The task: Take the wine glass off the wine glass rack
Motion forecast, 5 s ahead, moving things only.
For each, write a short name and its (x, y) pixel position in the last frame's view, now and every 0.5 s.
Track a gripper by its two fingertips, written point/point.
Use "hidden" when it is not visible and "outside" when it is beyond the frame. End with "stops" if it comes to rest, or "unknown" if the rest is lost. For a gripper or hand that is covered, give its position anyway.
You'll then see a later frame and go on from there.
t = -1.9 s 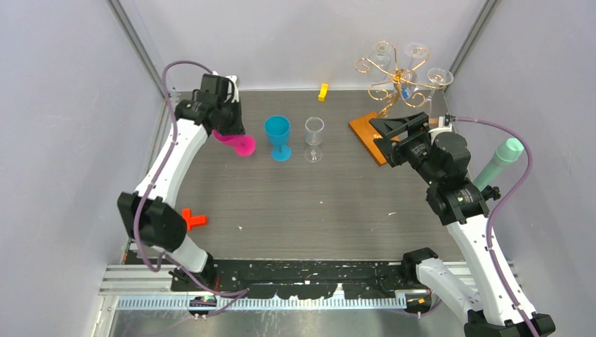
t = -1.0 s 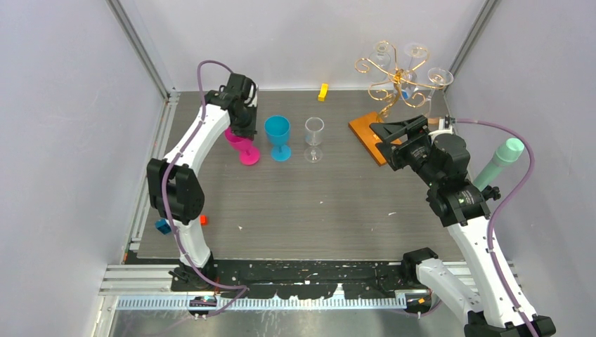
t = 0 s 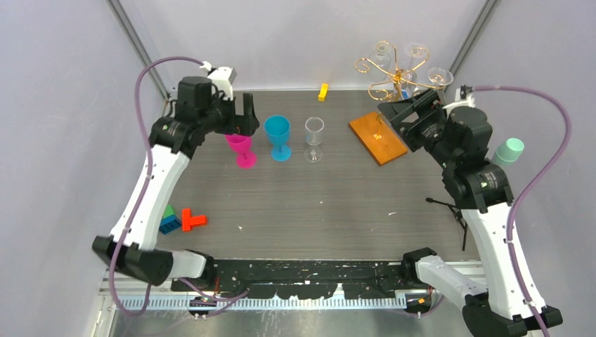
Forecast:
clear champagne flute: (432, 99) (432, 99) (432, 99) (432, 100) (432, 105) (439, 105) (440, 103) (434, 98) (428, 89) (435, 82) (453, 87)
robot's left gripper: (229, 119)/(258, 123) (215, 137)/(245, 143) (213, 137)/(244, 143) (215, 137)/(245, 143) (216, 137)/(246, 143) (217, 137)/(246, 143) (217, 137)/(246, 143) (217, 137)/(246, 143) (217, 137)/(247, 143) (218, 137)/(247, 143) (222, 136)/(251, 143)
robot's right gripper: (382, 105)/(395, 123) (435, 70)/(459, 88) (455, 70)/(474, 90) (442, 73)/(453, 89) (443, 76)/(446, 82) (446, 74)/(447, 75) (448, 75)/(449, 77) (444, 70)/(444, 72) (434, 61)/(434, 63) (444, 53)/(445, 55) (463, 59)/(463, 61)

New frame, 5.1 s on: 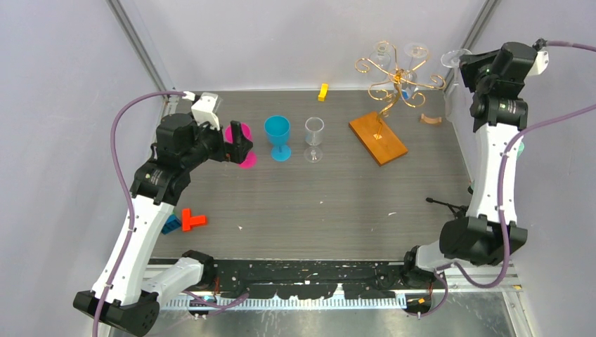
clear champagne flute: (455, 88) (433, 118) (386, 142) (323, 157) (298, 167) (297, 167) (282, 143) (270, 130) (270, 131) (270, 129) (272, 123)
robot's left gripper: (223, 136)/(252, 143) (233, 134)/(259, 142) (268, 142)/(286, 153) (297, 144)/(308, 165) (306, 146)/(311, 158) (310, 153)/(310, 155) (290, 130)/(291, 131) (263, 106)/(264, 105) (259, 110)/(259, 109) (256, 109)/(256, 109) (256, 115)/(257, 107)
robot's right gripper: (463, 58)/(464, 60) (435, 82)/(436, 84) (393, 120)/(393, 122) (334, 128)/(334, 130) (310, 136)/(310, 137) (308, 129)/(309, 137) (325, 132)/(327, 148) (300, 153)/(303, 163) (297, 148)/(297, 153) (293, 143)/(293, 143) (294, 135)/(294, 136)

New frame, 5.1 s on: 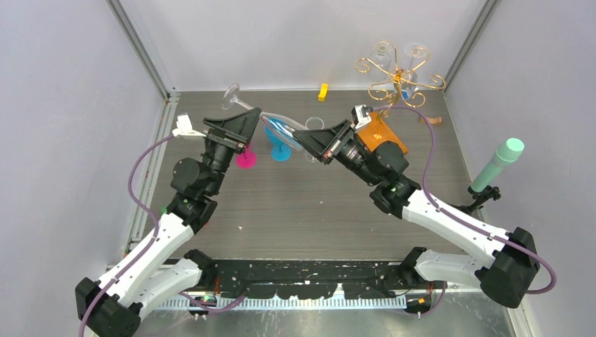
clear champagne flute: (272, 122) (287, 128) (316, 153) (339, 159) (327, 163) (319, 162) stops
robot's left gripper: (256, 116)/(257, 108) (255, 138)/(272, 143) (238, 143)/(263, 157) (235, 149)/(261, 160) stops
robot's right gripper: (294, 134)/(294, 134) (303, 132)/(303, 133) (337, 163)/(338, 163) (341, 173)/(342, 173) (326, 172)/(327, 172) (310, 160)/(323, 155) (307, 131)/(327, 126) (396, 66)/(414, 76) (435, 45)/(444, 59) (428, 45)/(434, 57) (425, 47)/(429, 57)

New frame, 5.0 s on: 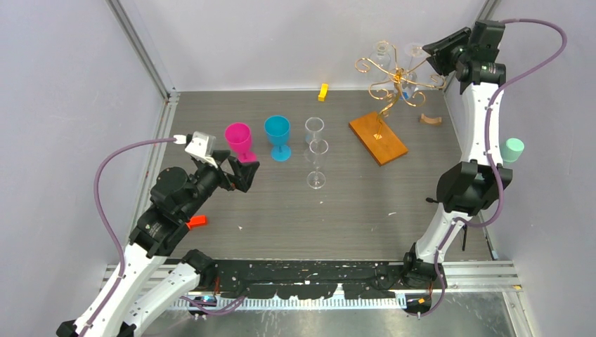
clear wine glass: (412, 70) (413, 71) (416, 72) (418, 72) (422, 71) (428, 71) (436, 74) (441, 76) (447, 79) (450, 82) (439, 85)
gold wire rack with wooden base: (392, 102) (392, 102) (394, 102) (395, 102) (396, 102) (400, 102) (405, 102) stops
clear wine glass: (380, 61) (380, 61) (381, 63) (382, 63) (386, 62) (392, 61) (401, 59) (408, 58) stops
robot's right gripper: (425, 48)/(429, 58) (421, 47)/(423, 54) (424, 47)/(424, 48) (427, 48)/(427, 48) (433, 48)/(433, 48) (440, 48)/(441, 48) (448, 51)/(448, 52) (453, 51)/(453, 51) (455, 53)/(455, 53) (460, 54)/(460, 55) (454, 59)/(454, 59)

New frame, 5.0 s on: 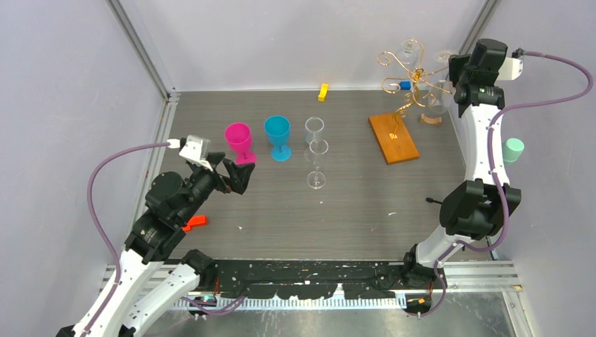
clear wine glass: (439, 85) (429, 72) (428, 52) (430, 14) (420, 2) (365, 23) (304, 127) (279, 158) (278, 159) (276, 159) (256, 142)
robot's left gripper: (225, 153)/(254, 162) (225, 153)/(254, 162) (225, 153)/(254, 162) (227, 154)/(255, 162) (230, 154)/(257, 162) (232, 151)/(259, 161) (253, 133)/(277, 152) (276, 133)/(292, 151) (286, 141)/(290, 145) (283, 138)/(285, 139) (254, 121)/(256, 121)
robot's right gripper: (454, 59)/(454, 59) (446, 48)/(446, 49) (442, 35)/(442, 36) outside outside (393, 8)/(393, 8) (318, 104)/(318, 105) (293, 130)/(293, 130) (290, 130)/(290, 130) (287, 123)/(288, 135) (291, 131)/(296, 147)

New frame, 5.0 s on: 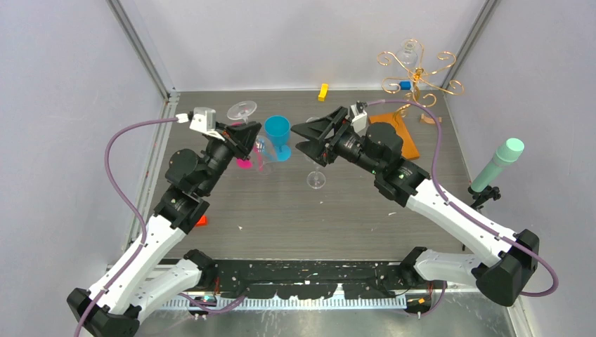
clear wine glass: (256, 142) (250, 138) (241, 136) (243, 135) (242, 135) (243, 136) (254, 145) (272, 159) (289, 173) stops
robot's left gripper: (256, 122)/(258, 122) (243, 116)/(244, 116) (228, 114)/(229, 113) (229, 113)/(229, 112) (229, 115)/(229, 114) (224, 124)/(226, 117) (226, 146)/(237, 139) (203, 163)/(227, 160) (201, 164)/(228, 162) (195, 165)/(223, 161) (193, 167)/(221, 162)
robot's right gripper: (292, 129)/(296, 144) (275, 149)/(284, 162) (271, 151)/(277, 159) (272, 148)/(274, 152) (265, 147)/(265, 148) (257, 143)/(258, 143) (270, 146)/(271, 146) (281, 172)/(282, 172) (284, 183)/(285, 183) (281, 183)/(287, 180) (273, 168)/(290, 160)

